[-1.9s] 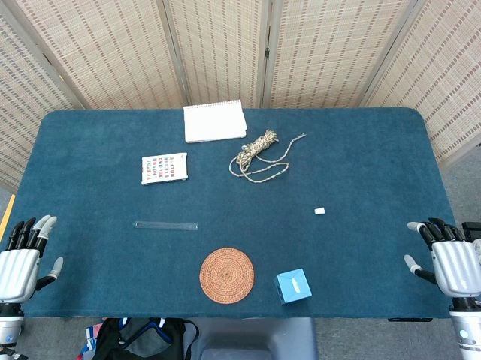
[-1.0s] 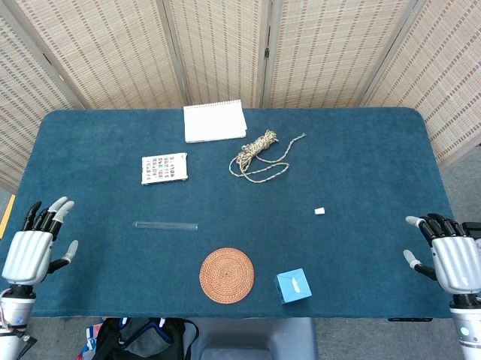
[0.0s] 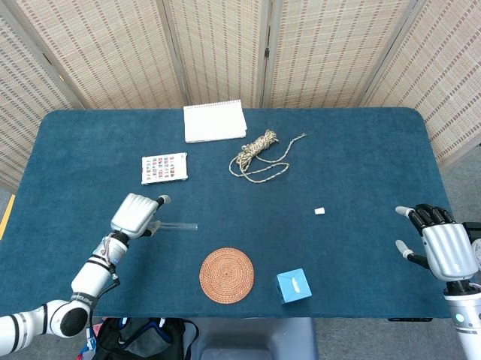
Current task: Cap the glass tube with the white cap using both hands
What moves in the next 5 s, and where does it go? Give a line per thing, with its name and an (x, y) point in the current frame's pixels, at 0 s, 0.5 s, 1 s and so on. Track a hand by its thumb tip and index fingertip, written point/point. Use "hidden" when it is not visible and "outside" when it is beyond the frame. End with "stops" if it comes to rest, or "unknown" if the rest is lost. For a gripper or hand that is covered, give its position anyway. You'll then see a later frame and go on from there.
left robot hand: (158, 223)/(168, 200) (169, 229)/(176, 210) (170, 230)/(174, 214) (171, 230)/(173, 217) (170, 230)/(172, 218) (169, 230)/(172, 218) (167, 226)/(168, 214) (170, 228)/(171, 217) (171, 230)/(171, 219) stops
right robot hand: (398, 242)/(398, 209) (398, 241)/(397, 209) (398, 241)/(398, 209) (399, 241)/(399, 209) (401, 242)/(401, 210) (401, 242)/(402, 210) (396, 232)/(394, 204) (367, 218)/(354, 204) (350, 213)/(337, 206) (341, 214)/(330, 209) (333, 214)/(323, 209)

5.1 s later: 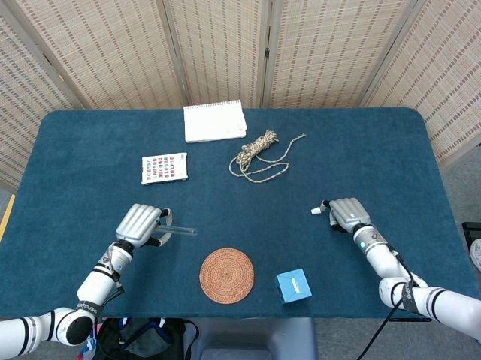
clear glass tube: (162, 228) (163, 229) (164, 230) (165, 232) (166, 235) (166, 236) (166, 235) (166, 234) (169, 227) (182, 222) (195, 223)
small white cap: (316, 211) (311, 211) (311, 211) (311, 211) (311, 211) (311, 211) (311, 211) (309, 210) (301, 201) (276, 194) (251, 200)
left robot hand: (169, 233)/(169, 222) (171, 235)/(171, 223) (171, 236)/(171, 225) (172, 238)/(171, 227) (173, 240)/(172, 229) (174, 241)/(173, 230) (174, 240)/(173, 230) (173, 239)/(172, 228) (178, 232)/(177, 221) (192, 226)/(191, 215) (205, 226)/(204, 215)
right robot hand: (331, 214)/(322, 209) (325, 214)/(313, 209) (331, 209)/(321, 194) (321, 218)/(315, 196) (316, 219)/(312, 202) (314, 218)/(311, 204) (312, 216)/(310, 205) (310, 216)/(308, 205) (302, 207)/(300, 196) (279, 199)/(275, 188) (254, 205)/(250, 193)

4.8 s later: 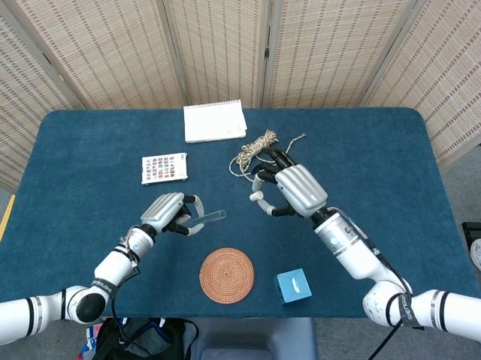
clear glass tube: (192, 222) (200, 225) (204, 227) (206, 229) (207, 230) (207, 231) (207, 232) (206, 232) (207, 228) (189, 220) (196, 218)
small white cap: (256, 196) (242, 206) (237, 211) (237, 216) (237, 218) (237, 219) (236, 220) (234, 221) (239, 223) (220, 220) (227, 220)
left robot hand: (202, 225)/(201, 214) (210, 227)/(208, 216) (214, 230)/(212, 218) (215, 232)/(214, 221) (216, 233)/(215, 222) (217, 233)/(215, 222) (217, 234)/(216, 222) (216, 235)/(215, 223) (210, 232)/(210, 221) (191, 225)/(190, 214) (199, 223)/(198, 213)
right robot hand: (260, 202)/(256, 190) (246, 211)/(241, 199) (242, 217)/(236, 205) (242, 221)/(236, 209) (242, 223)/(235, 211) (241, 224)/(234, 212) (239, 225)/(233, 213) (238, 227)/(232, 215) (242, 236)/(231, 211) (262, 225)/(252, 195) (280, 221)/(271, 191)

